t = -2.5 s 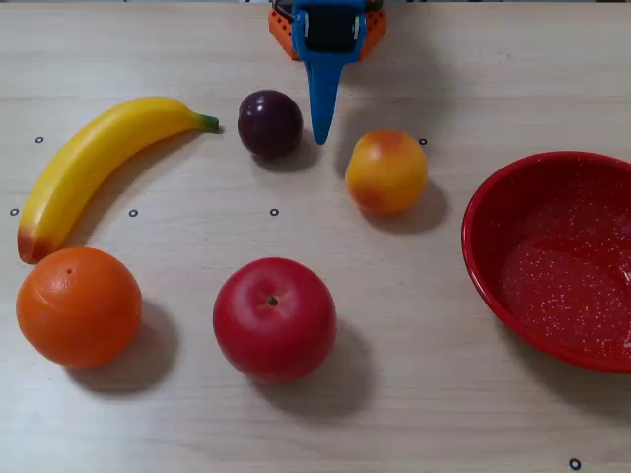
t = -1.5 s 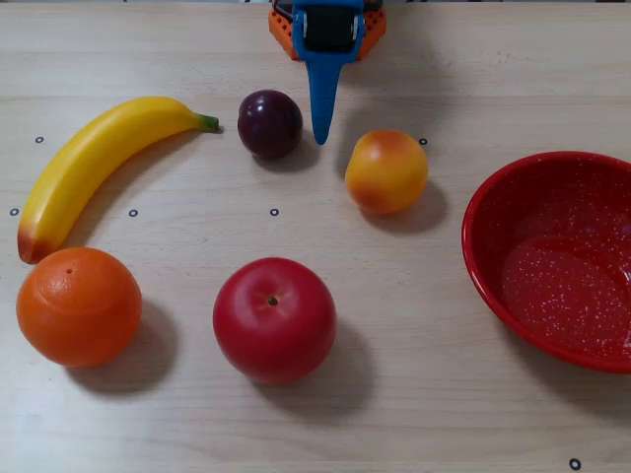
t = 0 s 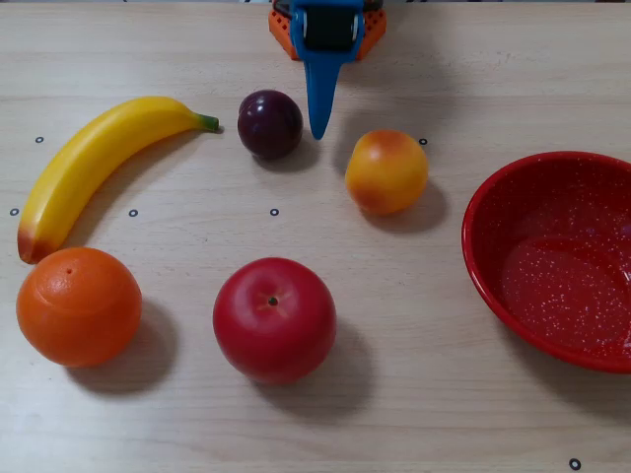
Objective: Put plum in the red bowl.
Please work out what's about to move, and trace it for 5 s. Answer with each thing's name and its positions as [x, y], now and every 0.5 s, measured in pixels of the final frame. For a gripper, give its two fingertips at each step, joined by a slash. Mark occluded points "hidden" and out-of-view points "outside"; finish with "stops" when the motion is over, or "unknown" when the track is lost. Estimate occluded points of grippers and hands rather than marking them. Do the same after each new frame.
blue gripper: [317, 137]/[318, 131] [301, 113]/[301, 108] [287, 76]/[288, 72] [250, 52]/[253, 49] [246, 40]/[247, 32] [264, 63]/[250, 30] [272, 90]/[246, 39] [267, 114]/[243, 62] [273, 129]/[250, 75] [278, 141]/[255, 85] [282, 150]/[258, 91]

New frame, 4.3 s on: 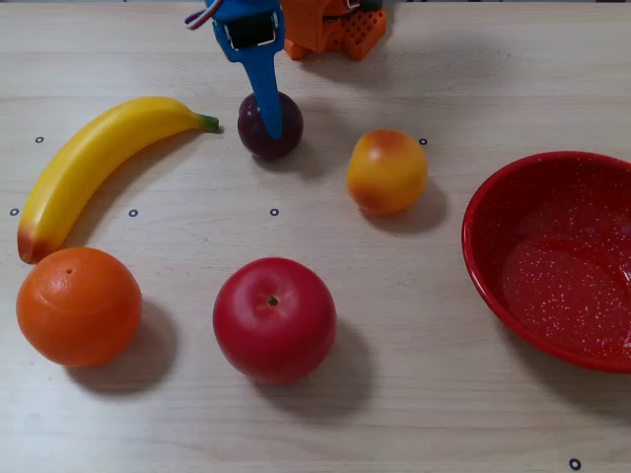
dark purple plum: [270, 125] [270, 125] [270, 125] [270, 125] [269, 125] [267, 120] [267, 116] [267, 111] [254, 96] [227, 83] [254, 77]
blue gripper: [276, 138]/[254, 83] [280, 147]/[257, 89] [283, 154]/[259, 94] [283, 157]/[259, 97] [281, 157]/[259, 97] [278, 153]/[258, 97] [280, 150]/[259, 96] [280, 145]/[259, 91] [266, 131]/[247, 77] [235, 123]/[225, 70] [266, 116]/[248, 65]

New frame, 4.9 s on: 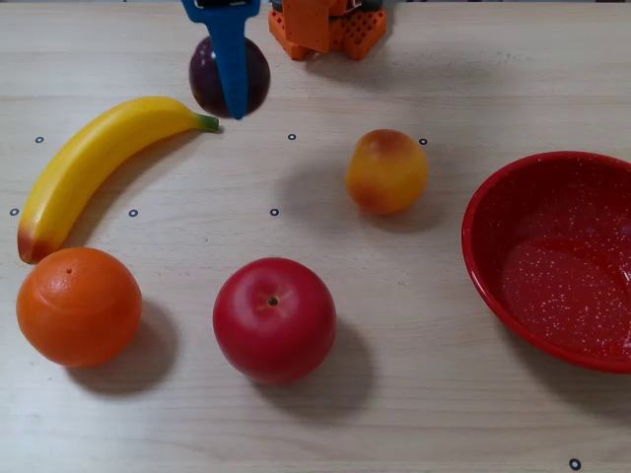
dark purple plum: [230, 77] [350, 77] [471, 77] [569, 100] [598, 172] [594, 220] [596, 249] [618, 264] [628, 269] [619, 259] [611, 249]
blue gripper: [239, 117]/[228, 65] [374, 113]/[328, 65] [510, 108]/[428, 64] [614, 125]/[523, 96] [629, 190]/[552, 170] [629, 232]/[548, 215] [629, 248]/[539, 229] [629, 236]/[532, 209] [592, 207]/[505, 180] [499, 153]/[450, 137] [407, 99]/[395, 93]

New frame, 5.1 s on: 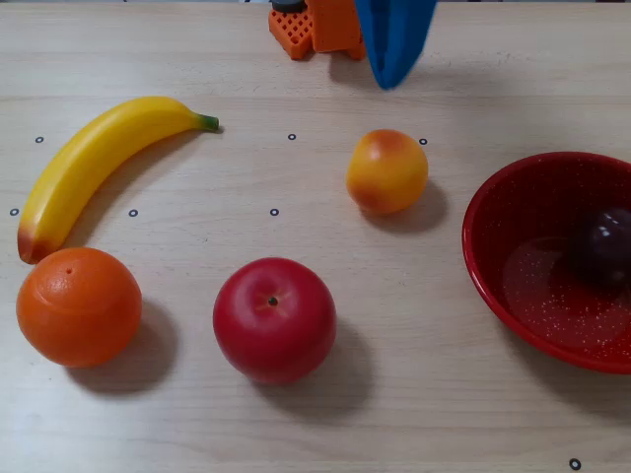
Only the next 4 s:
dark purple plum: [609, 247] [606, 247] [603, 247] [601, 247] [599, 246] [598, 246] [592, 244] [586, 244] [593, 244]
blue gripper: [388, 88]/[384, 85] [355, 55]/[352, 52] [322, 23]/[321, 20] [303, 23]/[303, 19] [308, 71]/[307, 67] [312, 119]/[310, 114] [317, 145]/[314, 140] [328, 145]/[327, 139] [329, 145]/[328, 139]

